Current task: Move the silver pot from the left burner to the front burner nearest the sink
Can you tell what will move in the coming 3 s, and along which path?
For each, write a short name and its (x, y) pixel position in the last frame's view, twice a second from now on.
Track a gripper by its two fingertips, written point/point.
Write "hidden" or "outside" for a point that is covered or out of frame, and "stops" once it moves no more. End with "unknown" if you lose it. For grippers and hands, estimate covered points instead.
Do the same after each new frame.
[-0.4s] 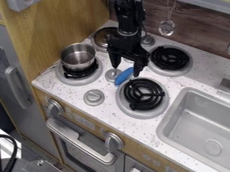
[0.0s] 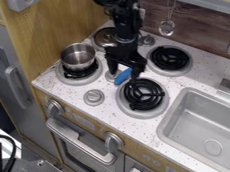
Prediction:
silver pot: (77, 58) (77, 59) (77, 60) (78, 60) (86, 63) (120, 69) (141, 87)
black robot gripper: (113, 74)/(133, 83) (99, 71)/(119, 80) (86, 68)/(104, 76) (84, 66)/(98, 73) (97, 69)/(102, 72) (135, 77)/(139, 81) (157, 94)/(161, 98)

